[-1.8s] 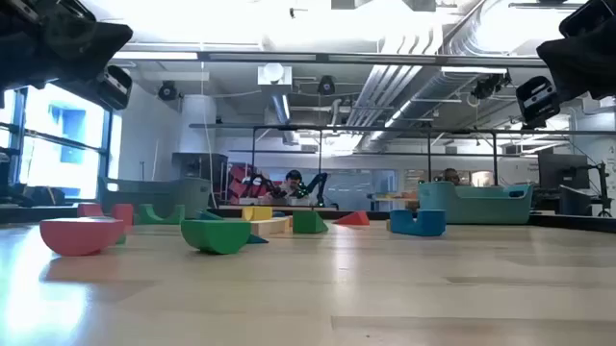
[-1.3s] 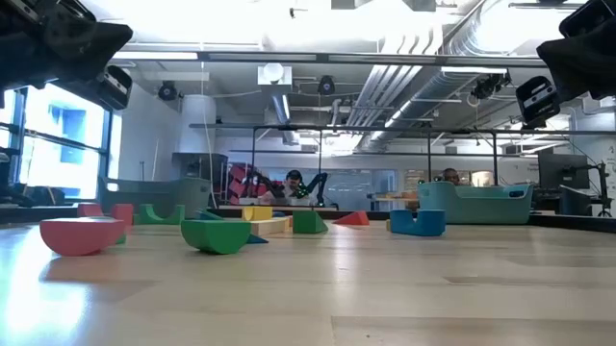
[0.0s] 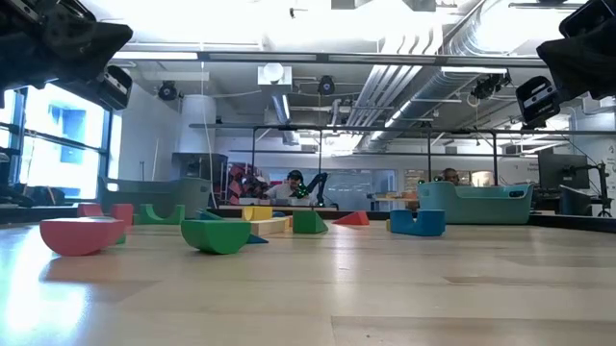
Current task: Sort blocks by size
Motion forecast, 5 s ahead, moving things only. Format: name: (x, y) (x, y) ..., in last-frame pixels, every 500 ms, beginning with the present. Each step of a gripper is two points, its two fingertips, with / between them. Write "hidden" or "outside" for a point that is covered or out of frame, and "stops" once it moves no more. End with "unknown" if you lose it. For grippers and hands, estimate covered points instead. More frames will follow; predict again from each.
thin green triangle block: (210, 221) (210, 221) (210, 221) (210, 221) (210, 221) (210, 221) (210, 221) (208, 217) (203, 185) (197, 130) (162, 187)
robot's left gripper: (130, 33)/(130, 33) (138, 2)/(138, 2) outside (226, 11)/(226, 11) (257, 86)/(257, 86) (192, 180)/(202, 174) (202, 215)/(219, 213) (216, 230)/(227, 231) (222, 159)/(229, 160) (182, 143)/(190, 146) (150, 186)/(160, 190)

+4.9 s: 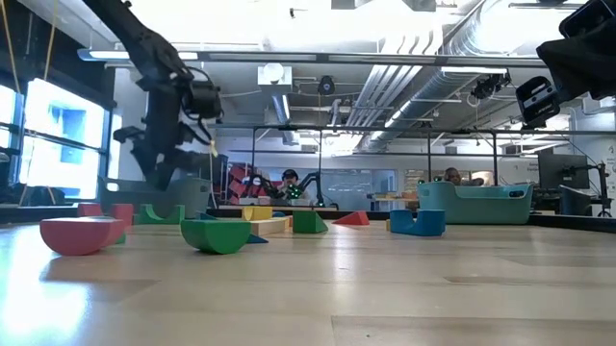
flat yellow block: (404, 226) (404, 226) (404, 226) (404, 226) (404, 226) (404, 226) (404, 226) (404, 226) (401, 225) (425, 171) (461, 180)
small blue block: (436, 222) (436, 222) (436, 222) (436, 222) (436, 222) (436, 222) (436, 222) (436, 222) (449, 222) stops
robot's left gripper: (152, 183)/(160, 187) (145, 192)/(160, 200) (163, 162)/(180, 165) (251, 49)/(260, 36) (276, 66)/(287, 56) (294, 89)/(300, 81) (298, 98)/(307, 90) (301, 96)/(309, 88) (305, 90)/(312, 81) (289, 95)/(301, 93) (289, 97)/(301, 93)
robot's right gripper: (542, 52)/(541, 53) (542, 52)/(541, 53) (542, 52)/(541, 53) (541, 52)/(541, 52) outside (464, 65)/(464, 65) (418, 144)/(415, 148) (406, 209)/(392, 211) (411, 238)/(396, 235) (404, 179)/(405, 177) (466, 187)/(471, 186)

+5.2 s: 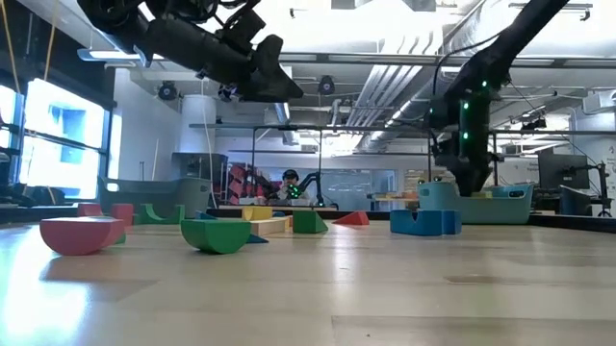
blue arch block: (417, 223) (417, 223) (417, 223) (417, 223) (417, 223) (417, 223) (409, 221) (423, 159) hidden hidden hidden
robot's left gripper: (289, 98)/(302, 94) (292, 97)/(304, 91) (298, 86)/(309, 75) (289, 66)/(301, 56) (286, 73)/(297, 63) (284, 73)/(295, 62) stops
robot's right gripper: (466, 203)/(471, 201) (461, 201)/(471, 198) (432, 128)/(445, 126) (400, 160)/(411, 161) (394, 196)/(407, 193) (408, 222)/(428, 221) (413, 239)/(424, 235) (450, 155)/(453, 156) outside outside outside

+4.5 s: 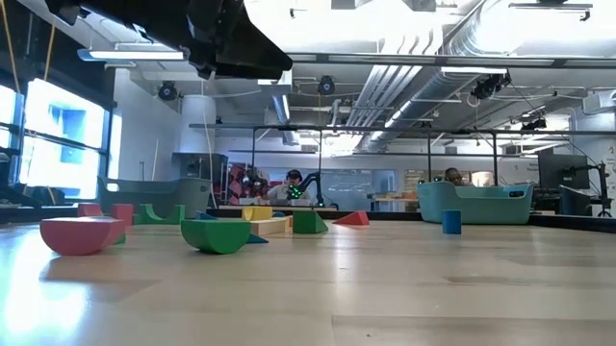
small blue block: (451, 222) (451, 222) (451, 222) (451, 222) (451, 222) (455, 224) (452, 211) (442, 186) (433, 162) hidden hidden
robot's left gripper: (282, 72)/(291, 64) (282, 73)/(291, 62) (307, 87)/(321, 71) (427, 119)/(453, 117) (441, 191)/(465, 193) (451, 213)/(473, 213) (458, 222)/(478, 222) (464, 236)/(477, 235) (435, 166)/(446, 170) (378, 33)/(387, 33) outside

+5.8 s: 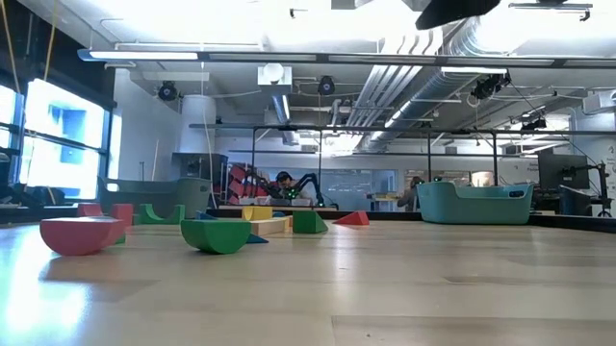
robot's left gripper: outside outside outside (162, 58)/(176, 61) (161, 118)/(169, 120) (187, 100)/(192, 100) (179, 103)/(185, 104) (189, 88)/(192, 82) (175, 102)/(176, 96) (199, 202)/(193, 207) (217, 223)/(220, 231)
robot's right gripper: (415, 29)/(431, 14) (411, 44)/(426, 26) (385, 66)/(395, 49) (274, 122)/(278, 110) (283, 131)/(284, 128) (267, 104)/(272, 105) (262, 103)/(272, 111) (265, 130)/(277, 132) (305, 114)/(319, 111) (333, 84)/(347, 83) (331, 86)/(346, 85)

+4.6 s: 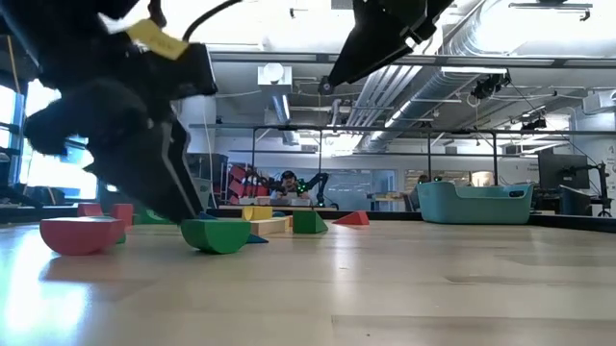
blue triangle block: (224, 230) (221, 229) (219, 228) (198, 156) (169, 128) (154, 148) hidden hidden hidden hidden hidden
robot's left gripper: (202, 217)/(194, 226) (221, 223)/(229, 227) (219, 241)/(227, 246) (189, 139)/(194, 139) (165, 128)/(171, 131) (148, 159)/(154, 163) (142, 188)/(146, 192) (153, 200)/(158, 205) (156, 177)/(165, 184) (186, 108)/(198, 110) (227, 86)/(238, 84)
robot's right gripper: (332, 84)/(347, 82) (331, 86)/(346, 85) (331, 86)/(346, 85) (372, 31)/(386, 33) (386, 45)/(399, 40) (381, 46)/(396, 43) (381, 48)/(396, 45) (384, 52)/(397, 51) (385, 67)/(398, 67) (350, 142)/(361, 129) (284, 191)/(303, 191)

